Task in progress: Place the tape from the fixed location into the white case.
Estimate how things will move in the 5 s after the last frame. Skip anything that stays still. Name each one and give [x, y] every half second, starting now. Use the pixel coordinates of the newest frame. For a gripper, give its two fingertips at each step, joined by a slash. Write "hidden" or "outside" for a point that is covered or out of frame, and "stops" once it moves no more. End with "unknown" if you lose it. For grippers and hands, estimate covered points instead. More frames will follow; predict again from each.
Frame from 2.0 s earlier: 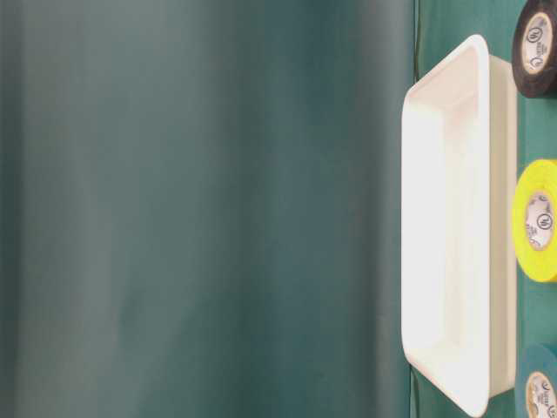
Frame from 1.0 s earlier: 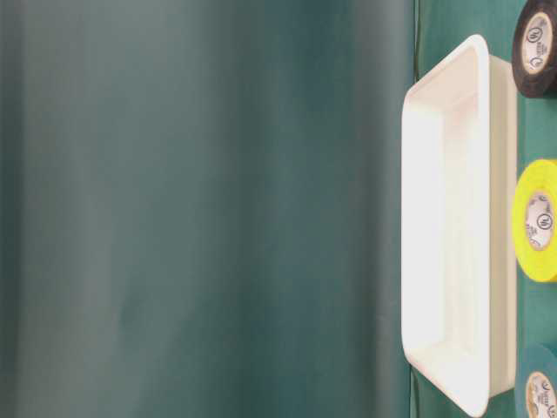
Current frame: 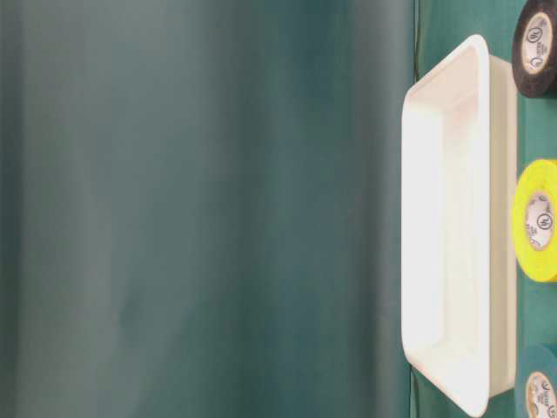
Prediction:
black robot gripper: outside outside outside outside [133, 238]/[153, 244] [149, 169]/[168, 187] [177, 193]/[198, 211] [180, 218]/[206, 238] [196, 222]/[219, 245] [207, 217]/[231, 247] [220, 186]/[246, 233]

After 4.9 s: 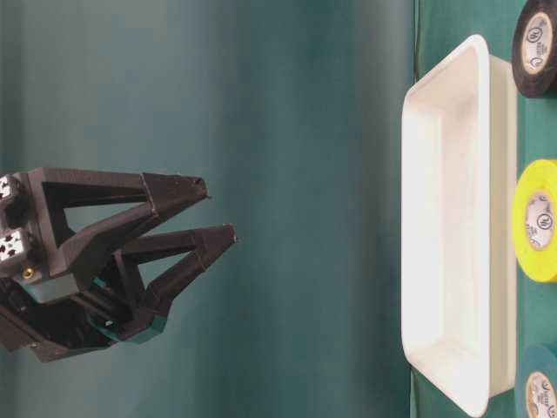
yellow tape roll: [547, 221] [547, 221] [547, 221] [547, 221] [547, 221] [547, 221] [546, 224] [543, 228] [542, 229] [521, 233] [496, 237]
black robot gripper: [205, 187]/[234, 233] [275, 184]/[290, 231] [344, 180]/[346, 228] [439, 177]/[422, 226] [522, 174]/[491, 224] [551, 168]/[535, 220] [555, 172]/[547, 222] [555, 184]/[543, 228] [555, 185]/[542, 229] [541, 192]/[516, 233] [522, 199]/[484, 238]

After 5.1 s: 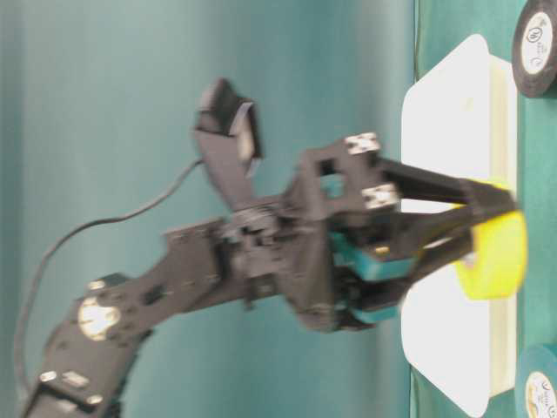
yellow tape roll: [488, 239] [358, 241] [250, 250] [208, 262] [204, 264] [204, 264] [207, 265] [214, 271] [213, 273] [226, 265] [317, 251]
black robot gripper: [516, 201]/[474, 239] [377, 207]/[345, 245] [257, 216]/[231, 257] [211, 231]/[189, 271] [207, 232]/[186, 273] [207, 231]/[187, 272] [211, 233]/[192, 272] [217, 240]/[204, 275] [217, 242]/[204, 276] [228, 234]/[215, 269] [322, 219]/[307, 253]

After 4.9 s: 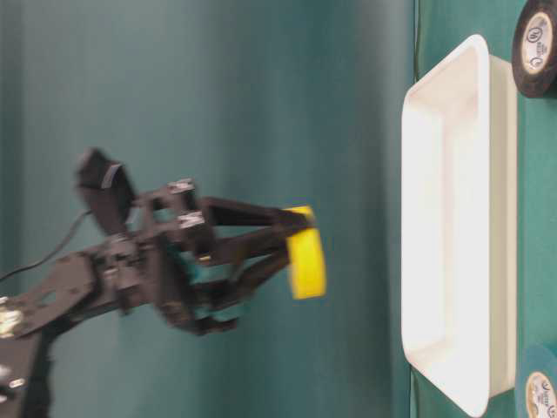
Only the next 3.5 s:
yellow tape roll: [305, 253] [400, 243] [438, 241] [460, 240] [469, 239] stops
black robot gripper: [309, 220]/[294, 254] [413, 212]/[396, 245] [454, 212]/[433, 242] [457, 202]/[440, 242] [437, 202]/[422, 246] [379, 205]/[372, 250] [341, 208]/[338, 253] [335, 210]/[332, 254]

